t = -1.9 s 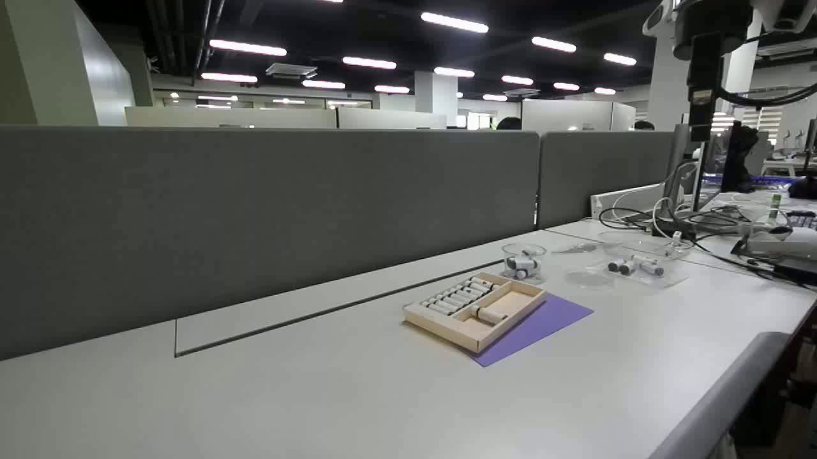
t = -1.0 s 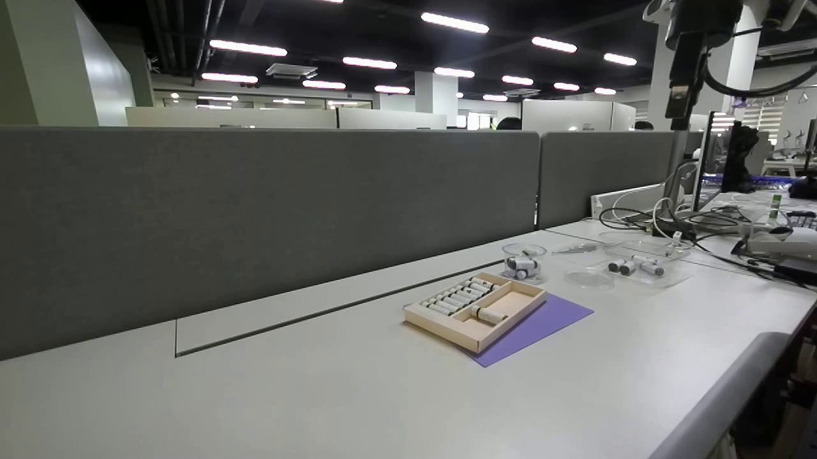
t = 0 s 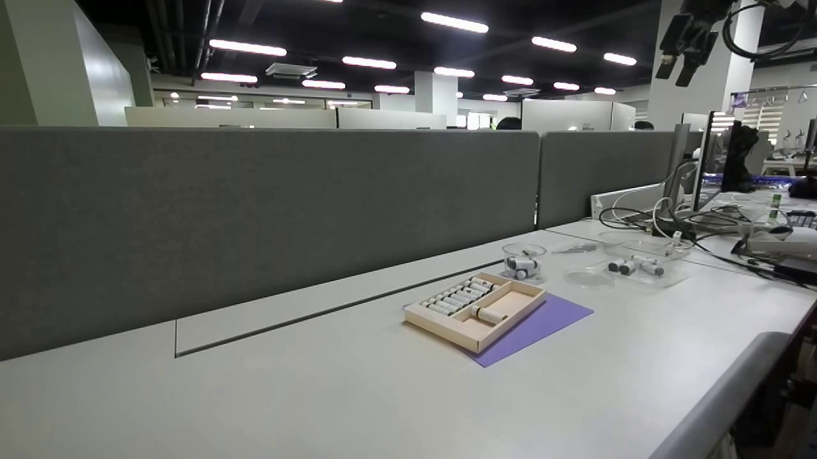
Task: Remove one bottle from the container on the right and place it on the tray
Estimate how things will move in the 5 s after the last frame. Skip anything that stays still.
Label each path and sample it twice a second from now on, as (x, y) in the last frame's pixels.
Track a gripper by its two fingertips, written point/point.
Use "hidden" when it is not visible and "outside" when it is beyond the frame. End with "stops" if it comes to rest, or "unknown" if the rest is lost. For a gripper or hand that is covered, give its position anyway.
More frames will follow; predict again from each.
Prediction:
gripper: (680, 84)/(663, 78) (680, 84)/(663, 78) (653, 101)/(633, 93) (619, 166)/(599, 164) (636, 187)/(616, 191) (650, 182)/(627, 187) (649, 183)/(626, 187) (651, 199)/(628, 203) (643, 216)/(619, 219) (638, 231)/(615, 234) (648, 249)/(625, 252)

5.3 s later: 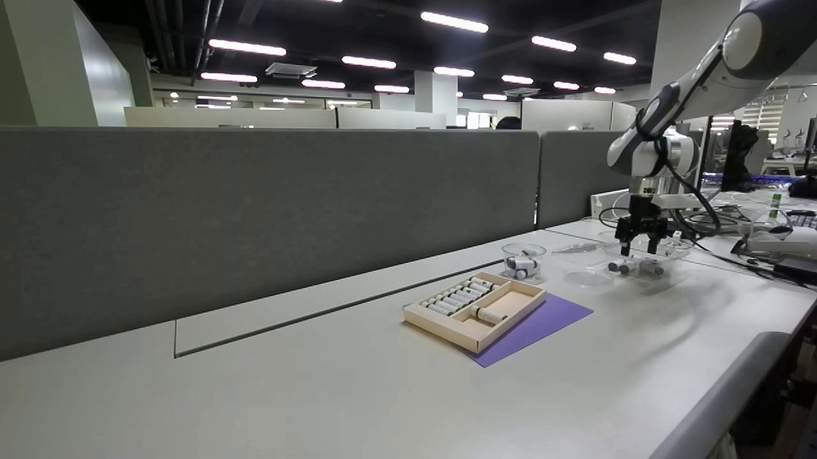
small white bottle with dark cap: (651, 268) (651, 268) (651, 268) (651, 268) (651, 268) (652, 267) (647, 254) (632, 241) (601, 249) (581, 259) (568, 269)
gripper: (651, 251)/(627, 254) (651, 251)/(627, 253) (651, 251)/(627, 254) (657, 259)/(633, 262) (660, 264)/(639, 267) (654, 270)/(647, 271) (648, 259)/(644, 260) (637, 241)/(632, 243) (601, 250)/(598, 253) (590, 263)/(587, 265) (572, 274)/(569, 276)

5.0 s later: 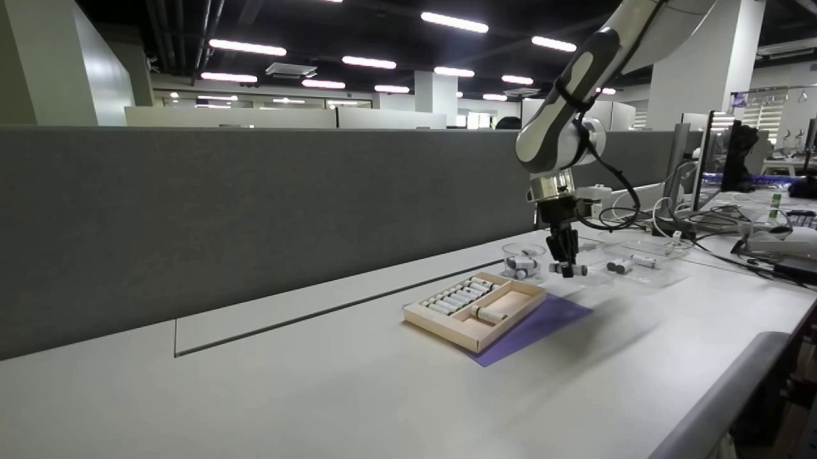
small white bottle with dark cap: (568, 269) (567, 273) (567, 273) (549, 278) (531, 283) (519, 286) (517, 288) (515, 291) stops
gripper: (572, 274)/(569, 276) (570, 278)/(568, 280) (570, 278)/(568, 280) (556, 284)/(554, 286) (532, 288)/(530, 289) (520, 290)/(517, 292) (518, 293)/(515, 295) (520, 291)/(512, 295) (520, 278)/(507, 283) (508, 281)/(501, 284) (486, 277)/(486, 277)

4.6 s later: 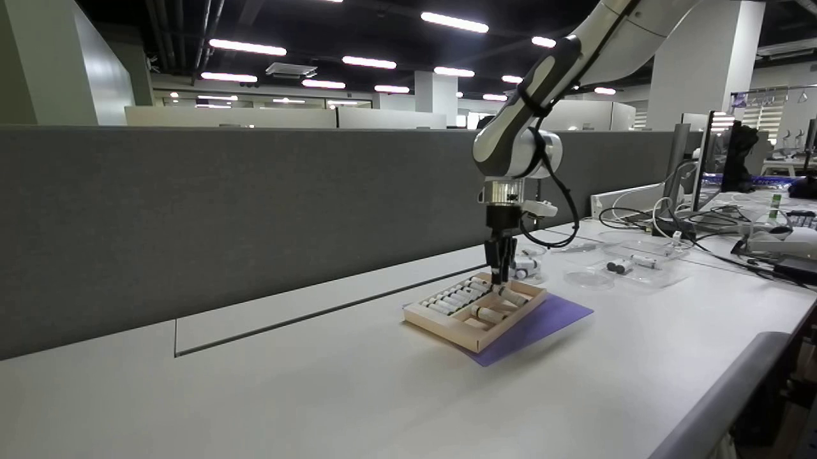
small white bottle with dark cap: (512, 297) (512, 297) (513, 297) (519, 297) (525, 297) (525, 297) (524, 298) (523, 298) (525, 300) (534, 306) (536, 307)
wooden tray of bottles: (475, 311) (475, 311) (476, 311) (481, 312) (485, 314) (485, 314) (485, 314) (485, 314) (486, 314) (492, 317) (493, 317)
gripper: (503, 281)/(498, 284) (485, 278)/(485, 278) (488, 284)/(488, 284) (506, 281)/(506, 281) (511, 278)/(511, 278) (511, 278)/(511, 278) (508, 281)/(508, 281) (504, 284)/(504, 284) (507, 285)/(507, 285) (522, 288)/(522, 288) (507, 275)/(507, 275)

